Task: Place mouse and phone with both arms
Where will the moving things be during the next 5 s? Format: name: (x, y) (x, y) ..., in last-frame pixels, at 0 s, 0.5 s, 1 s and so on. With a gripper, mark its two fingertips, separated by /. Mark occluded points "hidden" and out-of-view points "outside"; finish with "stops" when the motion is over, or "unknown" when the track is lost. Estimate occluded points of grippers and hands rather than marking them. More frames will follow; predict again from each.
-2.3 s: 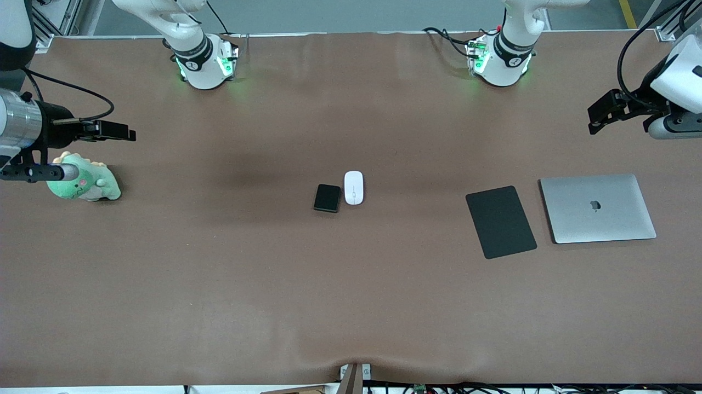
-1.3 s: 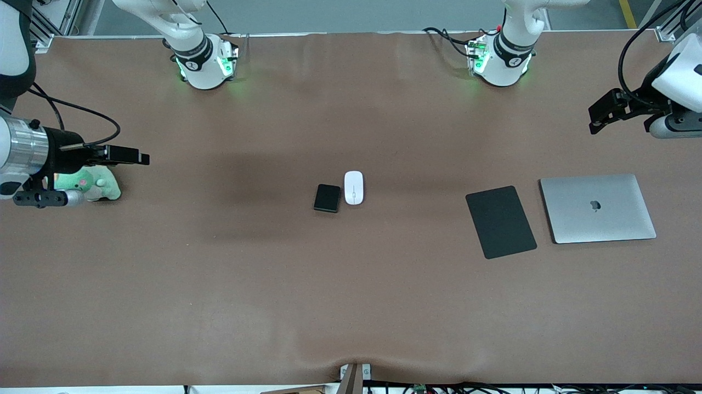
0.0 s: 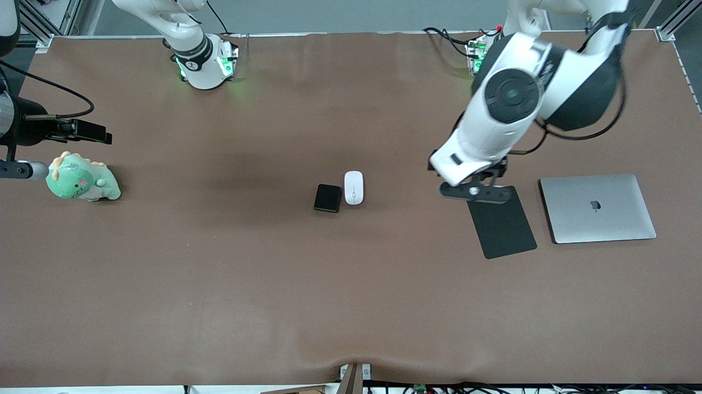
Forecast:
white computer mouse: (353, 187) (353, 187) hidden hidden (353, 187) (353, 190) (352, 193) (362, 202) (380, 215) (398, 228) (407, 232)
robot's left gripper: (441, 173)/(480, 176) (398, 189)/(431, 193) (360, 188)/(390, 190) (345, 189)/(371, 189) (342, 188)/(367, 188) (343, 187)/(363, 187) (343, 188)/(361, 188) (350, 204)/(369, 203) (370, 216)/(390, 214) (387, 228)/(407, 225) (407, 239)/(427, 235)
robot's right gripper: (69, 138)/(110, 139) (76, 138)/(116, 138) (82, 138)/(122, 137) (95, 138)/(135, 135) (101, 138)/(141, 135) (104, 138)/(143, 134) (110, 137)/(149, 134) (127, 135)/(166, 131) (177, 144)/(216, 144) (230, 160)/(267, 164) (270, 184)/(304, 189)

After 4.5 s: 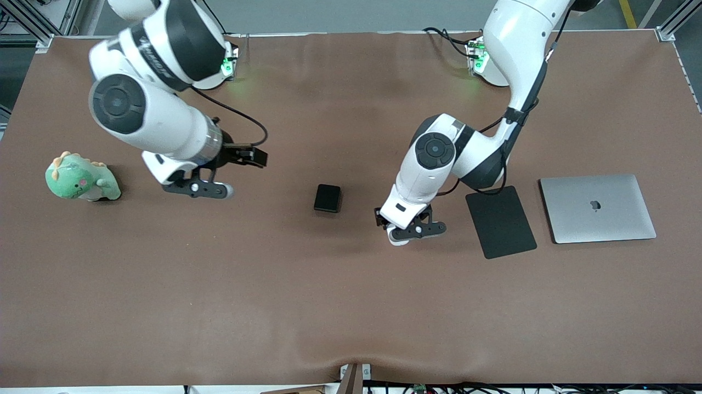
white computer mouse: (397, 228) (406, 232) (416, 236) (425, 241) (435, 244) (448, 244) (467, 240) (486, 231) (496, 226) (505, 225) (504, 222)
small black phone: (327, 198) (327, 198) (327, 198) (327, 198) (327, 198) (327, 198) (327, 198) (327, 198) (327, 198) (325, 199) (308, 204)
robot's left gripper: (385, 227)/(405, 224) (405, 238)/(425, 234) (413, 242)/(433, 238) (417, 244)/(437, 240) (430, 249)/(450, 245) (438, 248)/(456, 243) (457, 245)/(475, 240) (478, 233)/(496, 229) (489, 228)/(507, 225) (497, 228)/(514, 225) (496, 224)/(513, 221)
robot's right gripper: (225, 159)/(262, 162) (267, 182)/(301, 187) (297, 195)/(328, 201) (306, 197)/(335, 201) (309, 194)/(337, 199) (313, 192)/(340, 196) (313, 192)/(340, 197) (313, 194)/(340, 199) (314, 194)/(341, 198) (315, 197)/(337, 200) (297, 202)/(320, 208)

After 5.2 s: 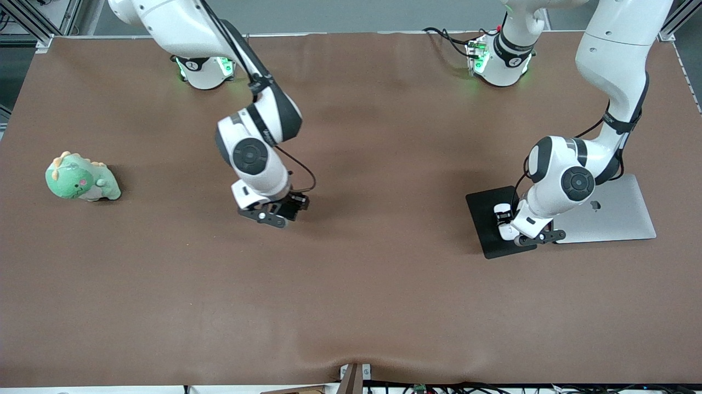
small black phone: (288, 206) (243, 195) (207, 186) (178, 183) stops
robot's left gripper: (497, 223)/(515, 220) (496, 221)/(514, 218) (496, 221)/(514, 218) (493, 222)/(520, 218) (496, 228)/(523, 223) (503, 229)/(532, 224) (508, 225)/(540, 220) (525, 214)/(562, 210) (542, 207)/(582, 202) (552, 199)/(593, 194) (558, 179)/(602, 173)
robot's right gripper: (277, 198)/(301, 205) (229, 188)/(252, 194) (199, 182)/(222, 185) (167, 182)/(189, 183) (165, 180)/(186, 180) (163, 184)/(184, 184) (158, 179)/(184, 178) (134, 167)/(163, 164) (95, 148)/(128, 144) (69, 133)/(106, 126) (44, 118)/(87, 107)

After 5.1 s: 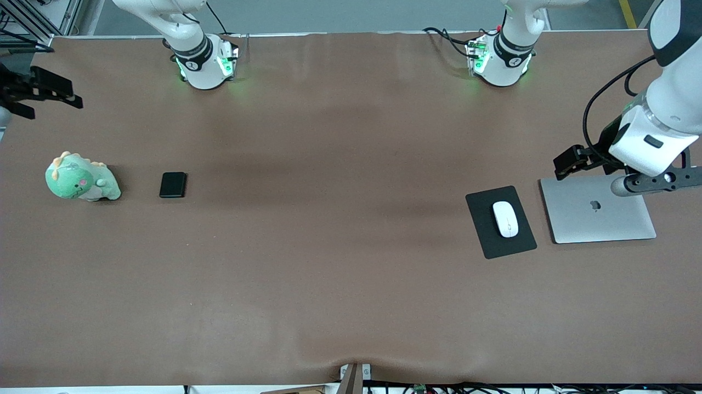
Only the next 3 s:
robot's left gripper: (559, 176)/(603, 170) (577, 163)/(624, 159) (589, 138)/(637, 136) (602, 122)/(649, 118) stops
robot's right gripper: (37, 114)/(81, 104) (16, 84)/(64, 72) (3, 64)/(52, 53) (13, 78)/(62, 66) (30, 101)/(76, 89) (42, 111)/(87, 99) (44, 110)/(88, 99)

